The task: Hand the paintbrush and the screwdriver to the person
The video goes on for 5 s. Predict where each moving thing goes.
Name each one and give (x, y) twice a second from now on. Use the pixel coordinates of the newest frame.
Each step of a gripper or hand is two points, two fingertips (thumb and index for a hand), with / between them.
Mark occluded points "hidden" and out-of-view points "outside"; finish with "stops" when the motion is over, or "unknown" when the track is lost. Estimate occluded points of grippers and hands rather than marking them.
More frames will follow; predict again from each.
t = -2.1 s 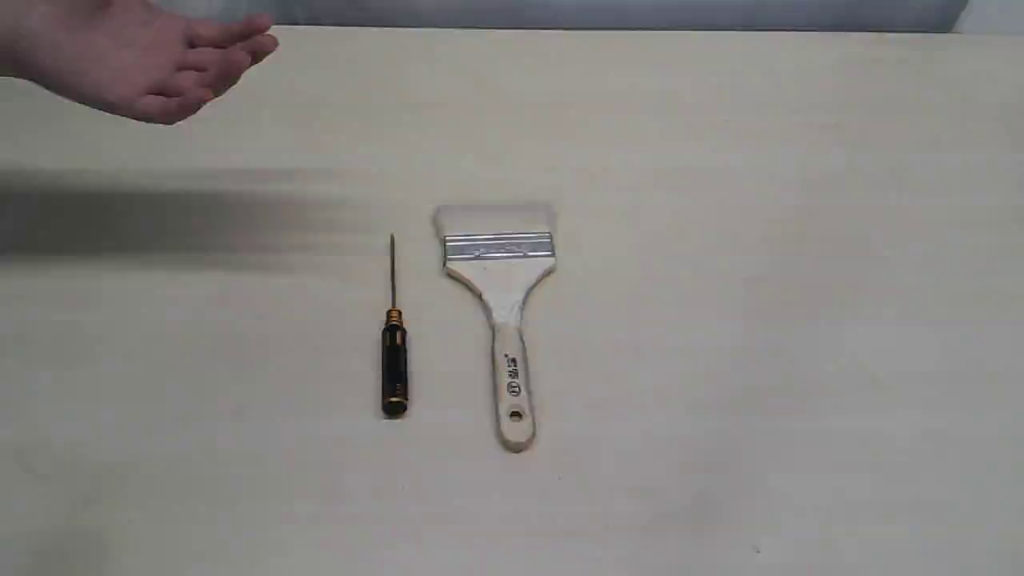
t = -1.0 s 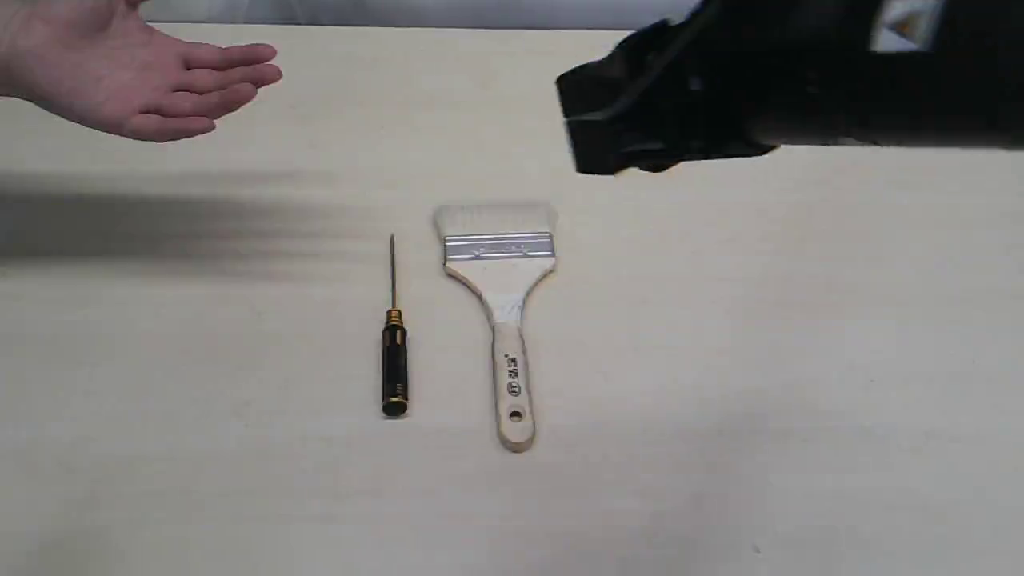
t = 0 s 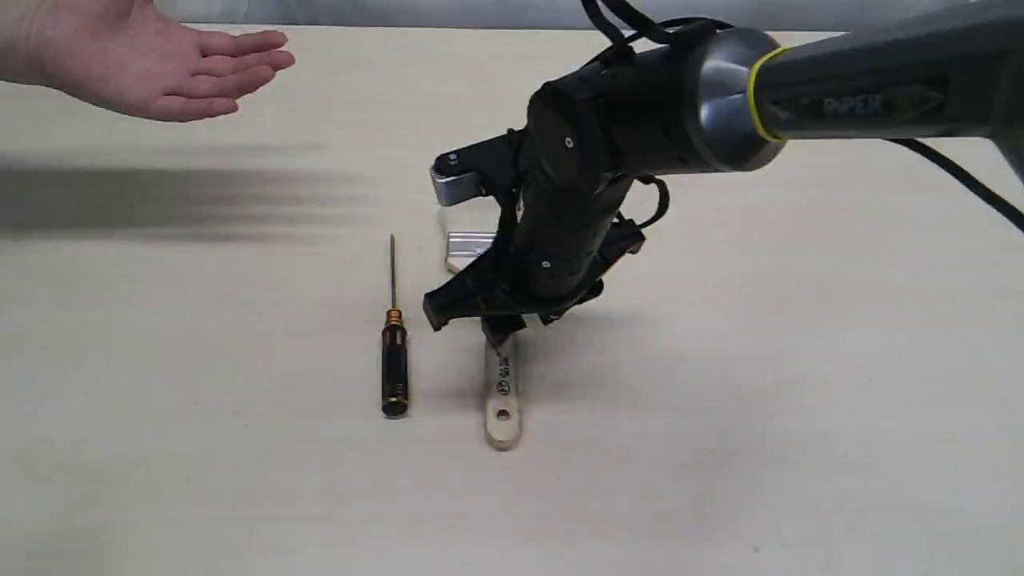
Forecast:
wide paintbrush with wooden handle: (501, 312) (481, 288) (461, 264) (373, 137) (293, 19) hidden hidden hidden hidden hidden hidden
black and gold screwdriver: (394, 336) (394, 336) (394, 336) (394, 336) (394, 336) (394, 336) (394, 336) (394, 336) (394, 336) (396, 336) (336, 280)
human hand: (154, 0)/(286, 38) (168, 0)/(288, 44) (183, 0)/(290, 50) (210, 6)/(301, 65) (230, 13)/(310, 77) outside outside outside (174, 42)/(216, 101) (240, 17)/(301, 92) (248, 27)/(311, 103)
robot's right gripper: (489, 333)/(542, 313) (475, 330)/(529, 316) (470, 307)/(505, 298) (365, 130)/(406, 124) (134, 39)/(181, 27) (164, 142)/(215, 122) (418, 138)/(458, 113) (379, 242)/(435, 214) (357, 307)/(412, 281) (388, 349)/(410, 338) (285, 192)/(312, 181)

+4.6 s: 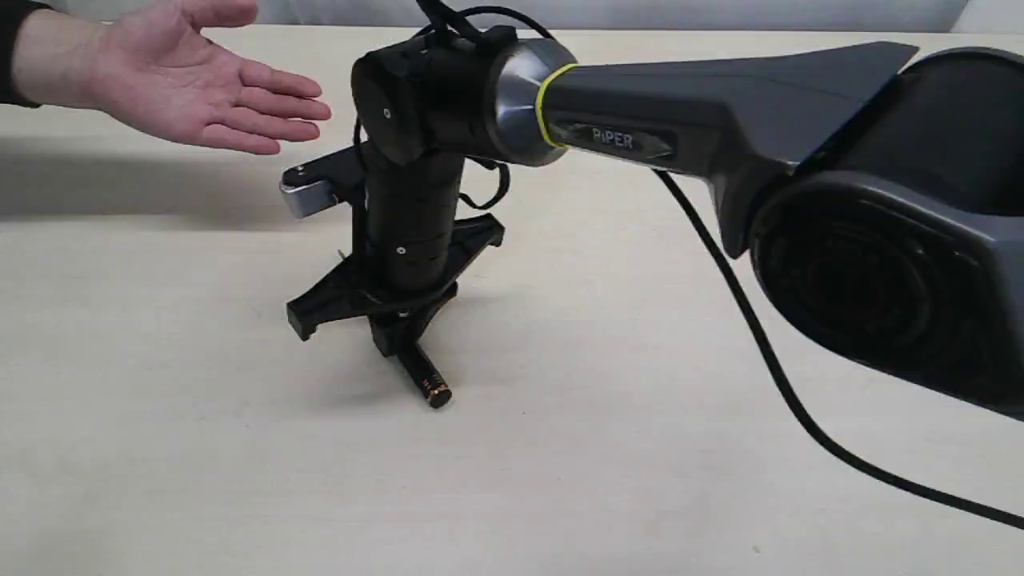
black and gold screwdriver: (397, 336) (321, 266) (246, 195) (186, 139) hidden hidden hidden hidden hidden hidden hidden
human hand: (256, 11)/(322, 90) (246, 31)/(308, 107) (237, 50)/(294, 124) (229, 66)/(283, 138) outside outside outside outside outside outside outside
robot's right gripper: (387, 348)/(409, 336) (239, 122)/(269, 111) (200, 144)/(249, 122) outside outside outside outside outside outside stops

